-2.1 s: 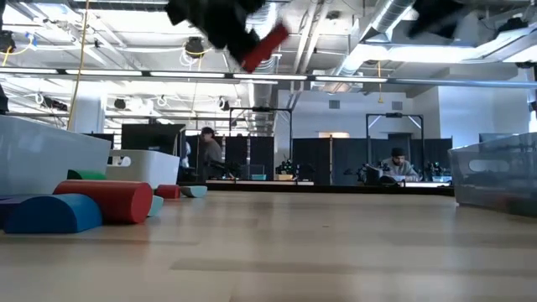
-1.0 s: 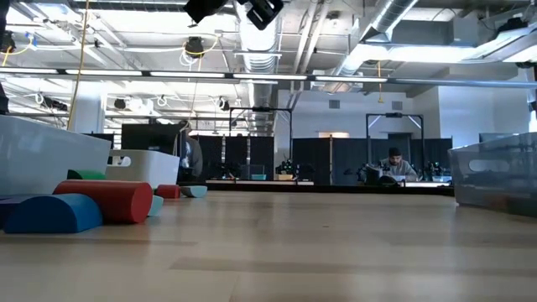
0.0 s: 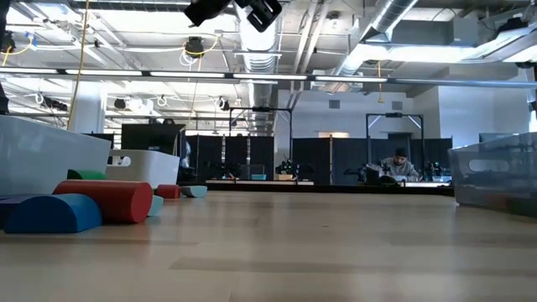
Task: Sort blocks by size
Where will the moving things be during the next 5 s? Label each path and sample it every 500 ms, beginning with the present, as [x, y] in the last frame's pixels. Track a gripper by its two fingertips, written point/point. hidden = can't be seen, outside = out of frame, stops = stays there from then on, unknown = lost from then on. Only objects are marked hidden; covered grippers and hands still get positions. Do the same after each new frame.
red rectangular block: hidden hidden [348, 15] [459, 51] [527, 85] [535, 107] hidden hidden hidden hidden hidden
robot's left gripper: outside outside [256, 19]/outside [202, 110]/[193, 92] [179, 150]/[187, 138] [180, 156]/[193, 149] [161, 175]/[174, 171] [160, 157]/[162, 147] [137, 150]/[141, 136] [123, 170]/[126, 164] [111, 202]/[113, 202]
robot's right gripper: outside outside [379, 18]/[376, 26] [497, 51]/[491, 55] [527, 78]/[531, 81] outside [535, 124]/outside [493, 92]/[497, 102] [490, 92]/[492, 101] [459, 91]/[461, 100] [457, 90]/[458, 100]

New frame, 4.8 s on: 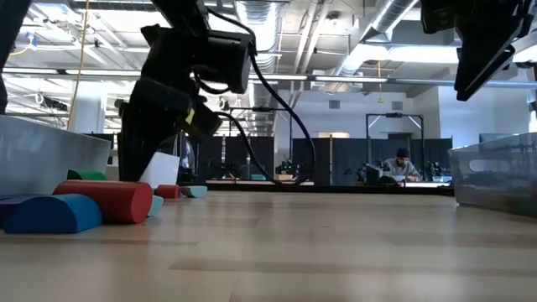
green rectangular block: hidden hidden hidden [296, 47] hidden hidden hidden hidden [436, 22] [527, 50] [529, 80]
robot's left gripper: [120, 188]/[124, 186] [112, 205]/[112, 205] [176, 178]/[176, 174] [306, 42]/[309, 34] outside outside outside outside outside [216, 4]/outside [185, 59]/[175, 36]
robot's right gripper: [457, 90]/[458, 100] [457, 89]/[458, 100] [441, 82]/[444, 94] [374, 15]/[379, 37] outside/[345, 9] outside outside outside [423, 20]/[428, 37] outside outside

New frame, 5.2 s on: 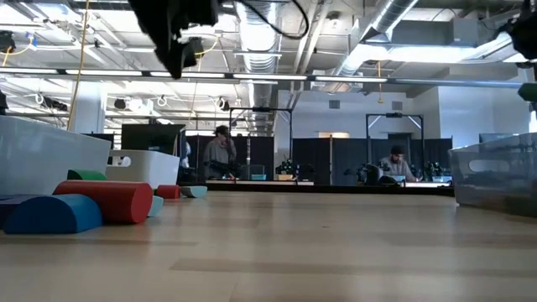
blue rectangular block: hidden hidden hidden hidden [179, 193] [181, 193] [183, 194] [185, 195] [185, 195] [187, 195] [204, 181]
red half-cylinder block: [168, 192] [168, 192] [168, 192] [168, 192] [167, 192] [164, 193] [160, 193] stops
teal half-cylinder block: [194, 191] [194, 191] [194, 191] [194, 191] [197, 191] [201, 191] [205, 192] [209, 192] [209, 192] [211, 192] [217, 192]
robot's left gripper: [175, 77]/[165, 55] [158, 132]/[156, 123] [165, 169]/[174, 165] [174, 175]/[184, 173] [175, 187]/[184, 186] [180, 187]/[184, 181] [165, 174]/[172, 169] [189, 174]/[203, 168] [184, 176]/[200, 173] [177, 194]/[193, 193] [176, 210]/[187, 211]

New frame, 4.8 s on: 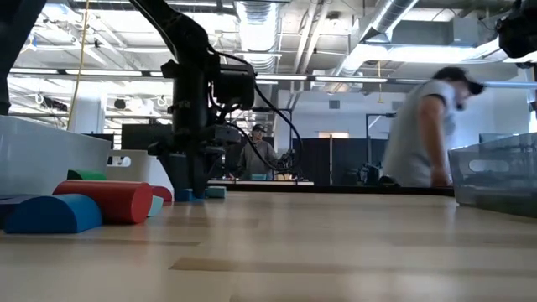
blue rectangular block: [190, 195] [225, 160] [269, 85] [305, 3] hidden hidden hidden hidden [493, 35] hidden hidden
robot's left gripper: [182, 201]/[197, 200] [190, 195]/[195, 194] [283, 80]/[286, 67] outside outside outside outside outside [259, 69]/[259, 45] [203, 117]/[201, 103] [173, 141]/[172, 131]
robot's right gripper: outside outside [479, 26]/[479, 58] outside outside outside outside outside [458, 15]/[453, 26] outside outside

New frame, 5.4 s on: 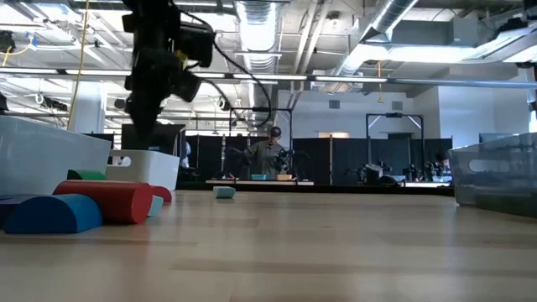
purple rectangular block: [12, 212] [12, 212] [12, 212] [12, 212] [12, 212] [12, 212] [13, 213] [23, 214] [41, 216] [44, 215] [57, 214]
blue half-cylinder block: [53, 214] [53, 214] [53, 214] [53, 214] [53, 214] [53, 214] [55, 214] [69, 215] [92, 216] [92, 216] [101, 216]
red cylinder block: [103, 201] [103, 201] [103, 201] [103, 201] [103, 201] [103, 201] [104, 201] [110, 202] [129, 202] [134, 202] [144, 203]
green half-cylinder block: [87, 180] [87, 180] [87, 180] [87, 180] [87, 180] [87, 180] [87, 180] hidden [81, 199] stops
robot's left gripper: [142, 140]/[146, 133] [140, 149]/[147, 143] [131, 142]/[131, 131] [114, 130]/[102, 110] [73, 118]/[36, 94] [71, 112]/[12, 100] [67, 157]/[3, 150] [59, 215]/outside [76, 204]/[13, 205] [92, 187]/[32, 185] [93, 212]/[35, 217]

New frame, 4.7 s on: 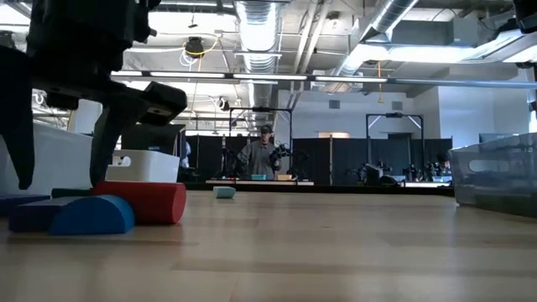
purple rectangular block: [46, 215] [64, 214] [100, 186] hidden hidden hidden hidden hidden hidden [294, 3] [426, 22]
blue half-cylinder block: [92, 216] [107, 216] [117, 215] stops
red cylinder block: [138, 202] [149, 203] [163, 202] [170, 202] stops
green half-cylinder block: [81, 199] [82, 199] [91, 199] stops
robot's left gripper: [95, 188]/[36, 188] [110, 212]/[62, 218] [98, 202]/[73, 204] [192, 90]/[176, 85] [236, 7]/outside outside outside outside outside outside [280, 24]/outside
robot's right gripper: outside outside outside [510, 13]/[496, 42] outside outside outside outside outside outside [429, 9]/[425, 19]

